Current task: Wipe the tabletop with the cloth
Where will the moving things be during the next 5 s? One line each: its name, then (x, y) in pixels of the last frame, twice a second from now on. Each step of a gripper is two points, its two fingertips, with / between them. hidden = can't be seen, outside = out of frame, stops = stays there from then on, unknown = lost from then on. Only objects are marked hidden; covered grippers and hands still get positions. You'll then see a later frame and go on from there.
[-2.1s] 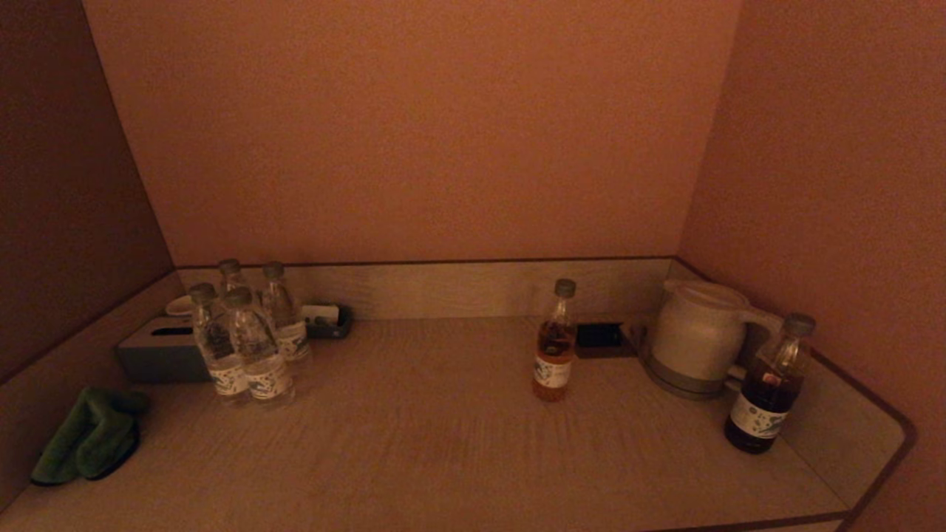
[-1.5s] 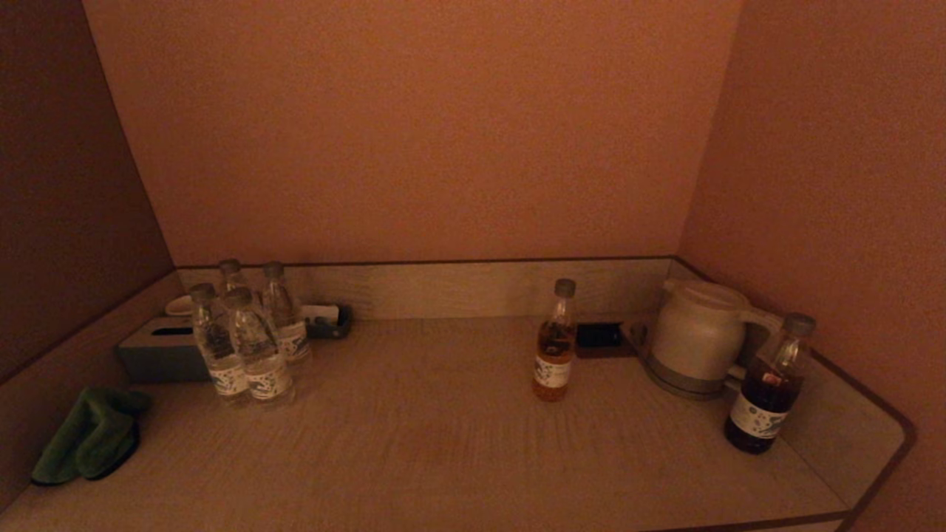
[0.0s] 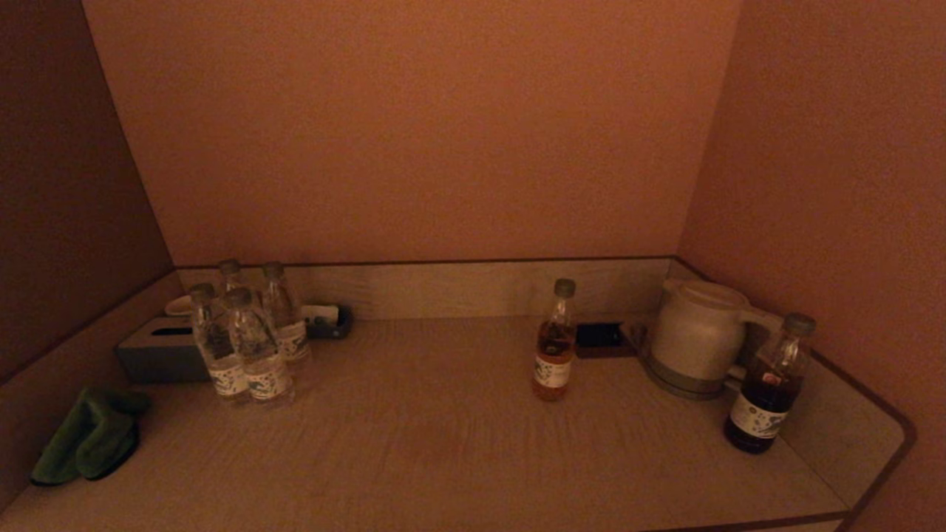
green cloth: (90, 434) (90, 434) (90, 434) (90, 434) (90, 434) (90, 434) (90, 436) (100, 415) (115, 378) (214, 362) (305, 353)
robot's left gripper: outside outside (43, 370)/(46, 369) (45, 372)/(87, 364) (53, 385)/(120, 371) (71, 401)/(144, 385) (97, 400)/(128, 393) (106, 396)/(111, 395) (113, 328)/(117, 327) (211, 293)/(215, 293) (306, 292)/(309, 293)

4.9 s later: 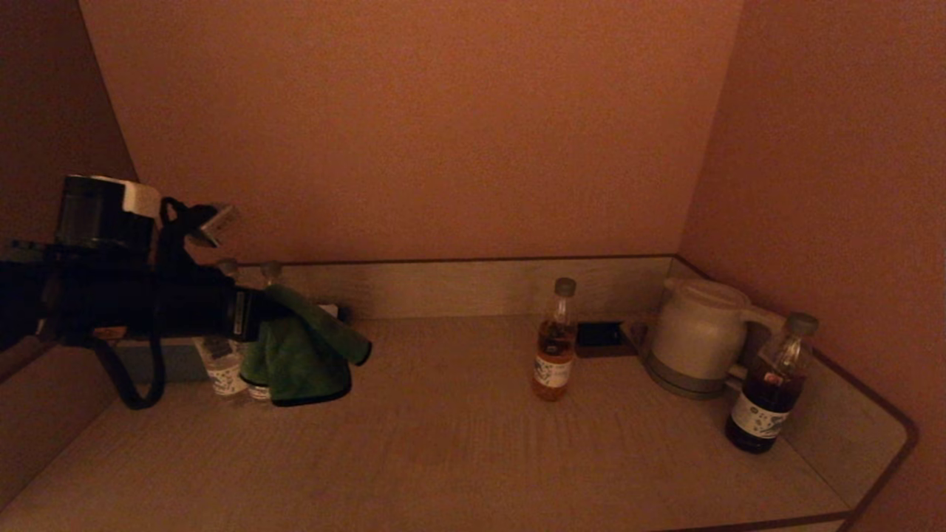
green cloth: (300, 349) (336, 383) (372, 416) (398, 440) (404, 443) (427, 446) (456, 455) (444, 442) (412, 420) (380, 428) (356, 448)
robot's left gripper: (293, 292)/(296, 292) (365, 327)/(368, 329) (414, 390)/(417, 392) (424, 414)/(427, 416) (431, 427)/(434, 428) (460, 439)/(463, 441) (497, 441)/(500, 444) (461, 413)/(464, 415) (388, 387)/(391, 388) (340, 410)/(344, 411) (331, 454)/(335, 456)

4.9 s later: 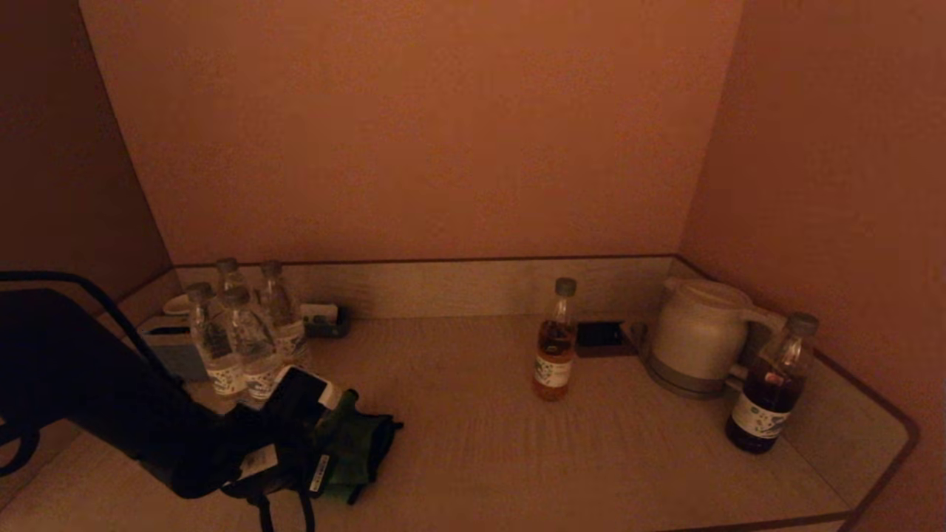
green cloth: (346, 452) (383, 438) (421, 424) (441, 413) (390, 419) (343, 427) (377, 470) (432, 466) (472, 426) (459, 402) (413, 407)
robot's left gripper: (318, 446)/(321, 447) (388, 435)/(392, 436) (453, 384)/(456, 386) (460, 379)/(464, 380) (360, 390)/(364, 391) (322, 412)/(326, 413) (393, 473)/(397, 475) (455, 470)/(458, 472) (494, 389)/(498, 390) (455, 376)/(458, 377) (398, 383)/(401, 384)

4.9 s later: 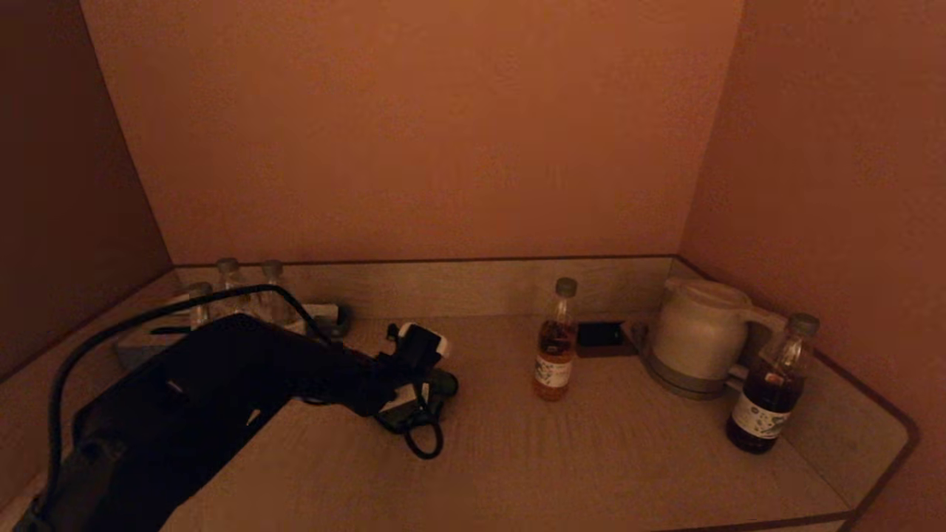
green cloth: (418, 400) (380, 451) (416, 475) (440, 460) (350, 417) (232, 367) (54, 362) (9, 396) (12, 421) (32, 427) (52, 434)
robot's left gripper: (405, 381)/(408, 382) (359, 418)/(363, 419) (420, 436)/(424, 438) (460, 414)/(463, 416) (388, 372)/(391, 373) (226, 301)/(231, 301) (32, 283)/(39, 282) outside outside (29, 384)/(34, 383) (49, 383)/(55, 382)

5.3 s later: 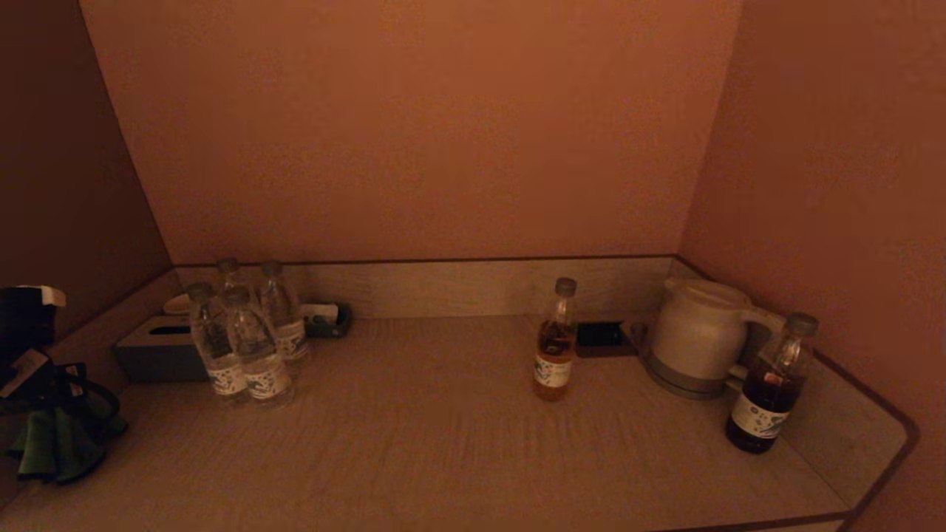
green cloth: (65, 439) (90, 434) (106, 437) stops
robot's left gripper: (31, 386)/(75, 377) (20, 355)/(97, 341) (16, 311)/(109, 295) (14, 237)/(63, 229) outside outside outside outside outside outside outside

